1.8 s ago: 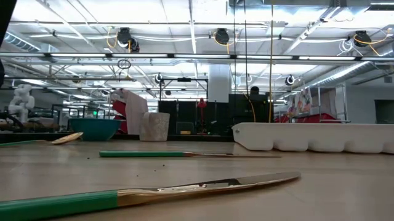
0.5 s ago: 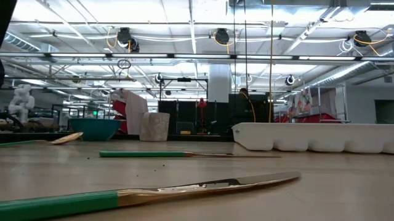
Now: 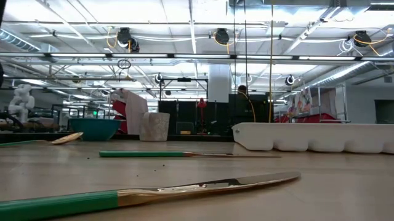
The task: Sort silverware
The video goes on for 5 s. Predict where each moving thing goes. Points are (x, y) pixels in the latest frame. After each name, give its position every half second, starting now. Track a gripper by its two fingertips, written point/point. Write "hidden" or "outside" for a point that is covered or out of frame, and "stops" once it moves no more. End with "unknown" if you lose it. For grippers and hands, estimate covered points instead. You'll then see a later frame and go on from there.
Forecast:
gold spoon with green handle: hidden (300, 42) (342, 75) (336, 99) (332, 113) hidden hidden hidden hidden hidden hidden
robot's left gripper: outside outside outside outside outside outside outside outside outside (174, 38)/(180, 33) (133, 77)/(133, 73)
robot's right gripper: outside (323, 26)/(323, 26) (338, 70)/(338, 70) (326, 95)/(326, 95) (320, 118)/(320, 118) (314, 131)/(314, 131) (306, 133)/(306, 133) (308, 136)/(305, 135) (303, 123)/(296, 120) (286, 65)/(284, 61) (292, 36)/(293, 34)

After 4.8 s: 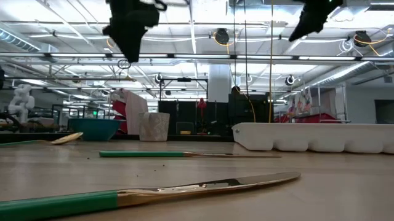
gold spoon with green handle: (39, 141) (39, 141) (39, 141) (38, 139) (33, 138) (30, 141) (30, 141) (29, 141) (29, 140) (38, 134) (119, 117)
robot's left gripper: (132, 62)/(137, 62) (116, 88)/(112, 84) (97, 113)/(92, 110) (85, 132)/(79, 130) (75, 141)/(67, 137) (82, 132)/(76, 127) (73, 130)/(66, 125) (68, 136)/(60, 131) (65, 134)/(65, 134) (76, 127)/(76, 127) (136, 89)/(136, 89)
robot's right gripper: (289, 41)/(289, 39) (297, 41)/(298, 40) (299, 43)/(300, 44) (299, 44)/(300, 44) (303, 46)/(304, 47) (305, 47)/(306, 48) (305, 47)/(306, 48) (305, 48)/(306, 48) (305, 48)/(306, 48) (309, 50)/(310, 50) (310, 50)/(311, 51)

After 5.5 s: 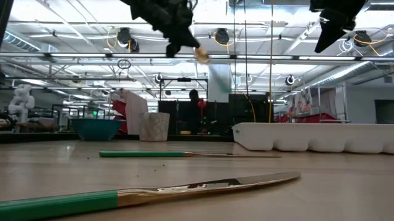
gold spoon with green handle: (214, 69) (257, 68) (290, 77) hidden hidden hidden hidden hidden hidden hidden (289, 103)
robot's left gripper: (197, 48)/(197, 48) (237, 44)/(237, 44) (276, 42)/(276, 42) (295, 46)/(295, 46) (288, 66)/(288, 66) (265, 88)/(268, 83) (231, 27)/(233, 19) outside outside outside outside
robot's right gripper: (315, 52)/(317, 52) (336, 38)/(339, 38) (343, 36)/(346, 36) (345, 37)/(348, 38) (343, 51)/(345, 51) (316, 65)/(319, 65) (277, 102)/(281, 103) (275, 113)/(278, 116) (280, 126)/(282, 128) (284, 118)/(284, 118) (286, 67)/(286, 67)

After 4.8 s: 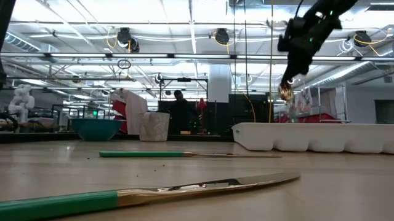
gold knife with green handle: (187, 155) (187, 155) (187, 155) (187, 155) (187, 155) (187, 155) (187, 155) (187, 155) (187, 155) (204, 136) (221, 117)
robot's left gripper: outside outside outside outside outside (103, 63)/(99, 58) (89, 1)/outside outside outside outside outside
robot's right gripper: (281, 83)/(281, 83) (303, 56)/(303, 56) (315, 61)/(316, 62) (302, 68)/(302, 76) (277, 33)/(270, 44) (275, 41)/(267, 51) (210, 82)/(205, 89) (167, 105)/(162, 110) (174, 176)/(169, 173) (183, 185)/(183, 184) (164, 111)/(164, 111)

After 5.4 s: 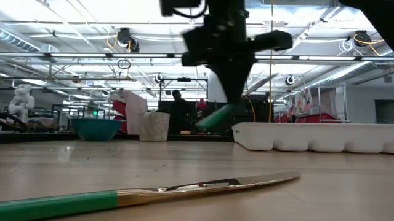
gold knife with green handle: (235, 103) (270, 109) (297, 115) (290, 119) hidden hidden hidden hidden hidden hidden hidden
robot's left gripper: outside (91, 3)/outside (99, 5)/outside (99, 5)/outside (99, 5)/outside (99, 5)/outside (99, 6)/outside (100, 6)/outside (96, 6)/outside (93, 8)/(92, 0) (93, 8)/outside
robot's right gripper: (232, 105)/(232, 105) (273, 89)/(273, 89) (297, 114)/(296, 114) (287, 120)/(287, 120) (280, 137)/(280, 137) (285, 137)/(275, 137) (257, 75)/(247, 74) (223, 22)/(206, 30) outside (55, 105)/(57, 109) (50, 143)/(56, 137)

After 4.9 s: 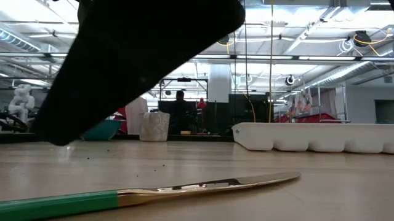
gold knife with green handle: (143, 195) (142, 193) (149, 185) (184, 156) (209, 166) (213, 169) (209, 169) (200, 165) (208, 133) (226, 79) (249, 30)
robot's left gripper: (93, 8)/outside (93, 8)/(92, 0) (92, 9)/(91, 2) (92, 10)/(91, 2) (92, 10)/(92, 3) (93, 10)/(92, 3) (91, 13)/(91, 7) (90, 14)/(90, 8) stops
robot's right gripper: (52, 136)/(57, 133) outside/(87, 199) outside (205, 146)/(205, 146) (233, 103)/(233, 103) (223, 161)/(203, 155) (207, 208)/(194, 197) (207, 212)/(207, 212) (189, 130)/(189, 130) (231, 76)/(231, 76) (225, 40)/(225, 40)

